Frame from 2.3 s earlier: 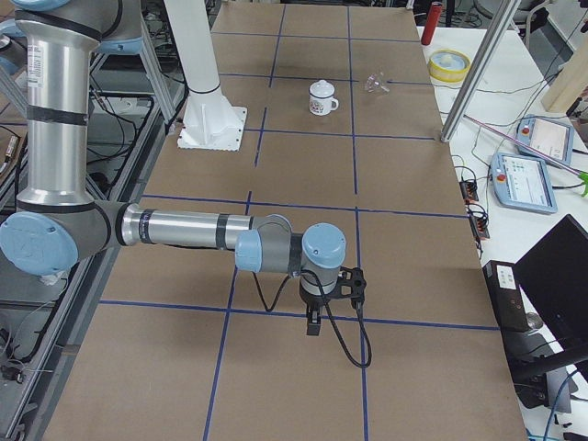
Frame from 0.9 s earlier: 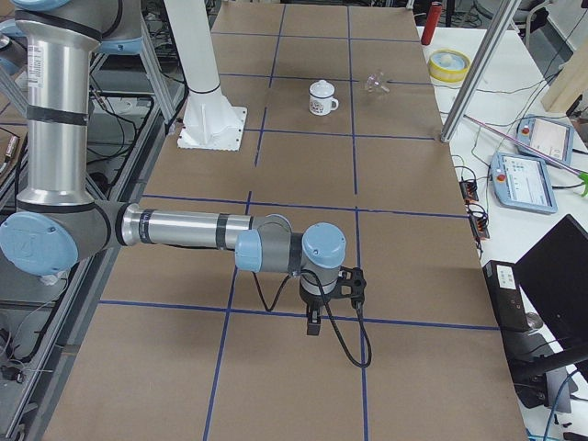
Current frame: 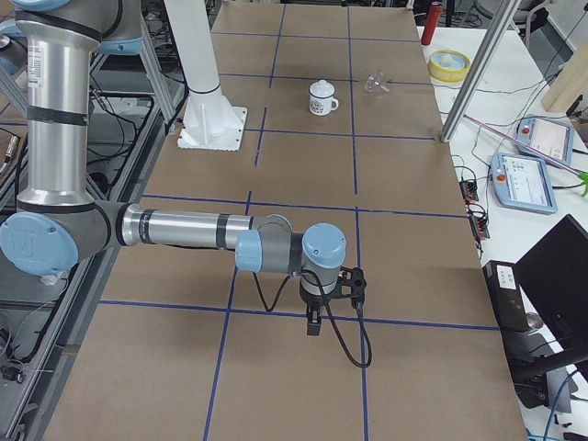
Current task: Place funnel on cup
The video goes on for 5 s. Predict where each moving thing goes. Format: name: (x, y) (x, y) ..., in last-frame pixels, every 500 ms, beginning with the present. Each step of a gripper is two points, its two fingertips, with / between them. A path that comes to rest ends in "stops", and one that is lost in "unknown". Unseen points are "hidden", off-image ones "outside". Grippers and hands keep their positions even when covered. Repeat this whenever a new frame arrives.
robot's left gripper: (346, 4)/(342, 11) (338, 28)/(333, 35) (329, 48)/(324, 57) (320, 69)/(316, 79) (321, 76)/(319, 87) (322, 80)/(320, 90) stops

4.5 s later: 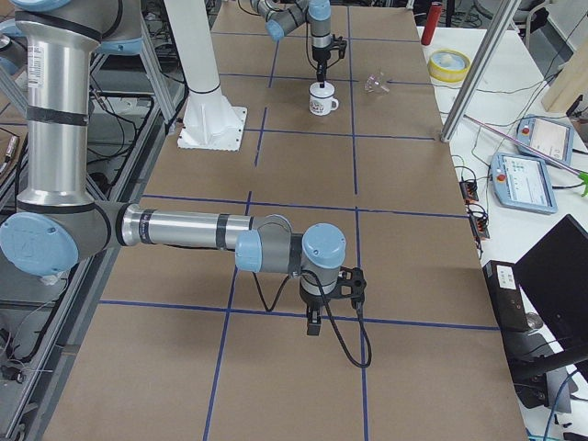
white cup lid: (322, 87) (324, 79) (327, 71) (329, 64) (325, 70) (322, 75) (321, 80) stops
robot's left gripper: (322, 84)/(320, 90) (321, 83)/(320, 88) (324, 68)/(323, 73) (329, 59)/(327, 63) (325, 61)/(323, 65) (321, 72)/(319, 76) (320, 76)/(318, 81) (322, 71)/(318, 81) (340, 63)/(339, 73) (353, 67)/(359, 74) (366, 73)/(378, 73)

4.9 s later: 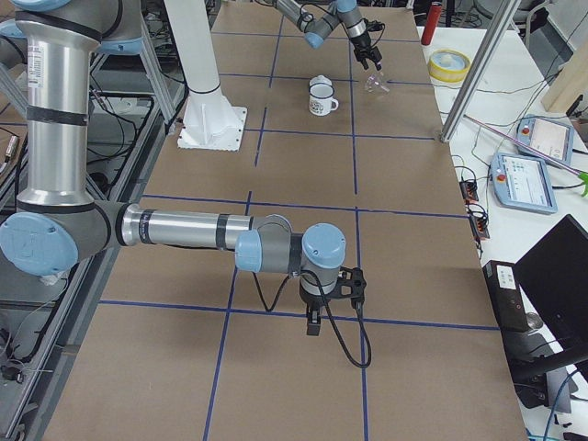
clear funnel: (376, 84) (376, 84) (376, 84) (376, 84) (376, 84) (376, 84) (376, 84) (376, 80) (367, 66) (354, 48) (341, 59)
robot's left gripper: (365, 72)/(376, 73) (372, 76)/(385, 75) (372, 78)/(384, 78) (374, 81)/(382, 81) (376, 82)/(381, 81) (376, 82)/(380, 82) (376, 83)/(379, 83) (378, 82)/(379, 82) (375, 70)/(376, 70) (359, 52)/(360, 52) (342, 56)/(343, 56)

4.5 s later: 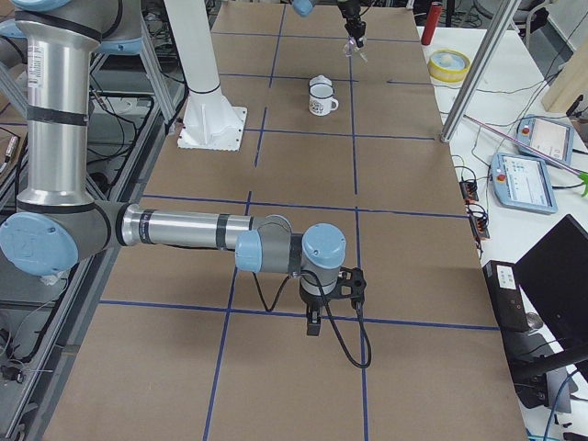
clear funnel: (354, 48) (340, 59) (327, 70) (315, 81) (319, 88) stops
robot's left gripper: (359, 51)/(359, 51) (342, 56)/(342, 56) (319, 75)/(319, 75) (314, 86)/(314, 87) (314, 88)/(314, 89) (318, 85)/(319, 93) (318, 77)/(319, 88) (333, 59)/(332, 66) (348, 26)/(345, 34) (343, 6)/(340, 16) (334, 1)/(331, 9)

